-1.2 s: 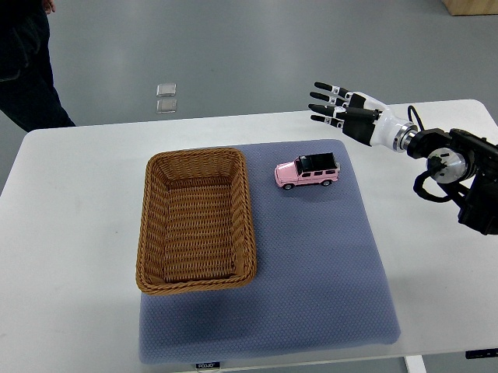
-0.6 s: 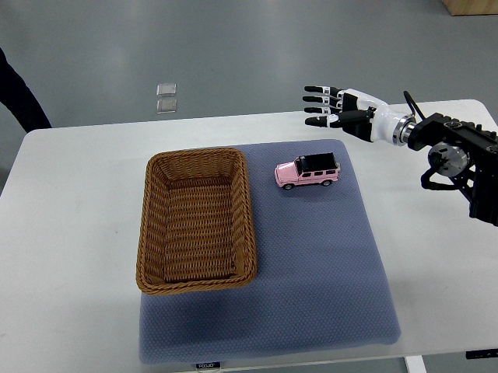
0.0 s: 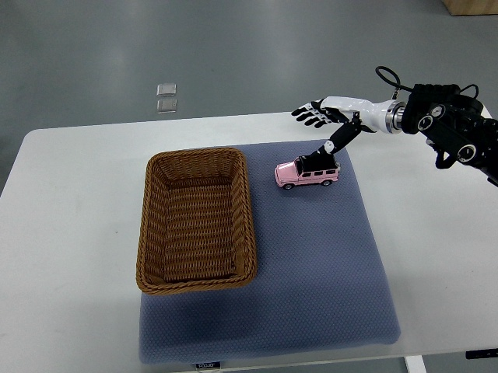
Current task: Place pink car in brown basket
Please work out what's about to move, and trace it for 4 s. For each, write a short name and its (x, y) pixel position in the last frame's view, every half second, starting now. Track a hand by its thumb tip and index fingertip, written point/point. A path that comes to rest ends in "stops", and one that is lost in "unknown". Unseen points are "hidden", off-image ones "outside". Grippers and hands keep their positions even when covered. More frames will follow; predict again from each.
pink toy car: (307, 171) (307, 171) (307, 171) (306, 171) (296, 148) (243, 166) (182, 195) (199, 242) (199, 242)
black and white robot hand: (314, 156)/(292, 114) (315, 176)/(288, 137) (310, 182)/(288, 149) (308, 181)/(291, 158) (299, 156)/(281, 133) (251, 174)/(229, 150) (195, 204)/(167, 178) (200, 209)/(160, 160) (257, 131)/(252, 85)

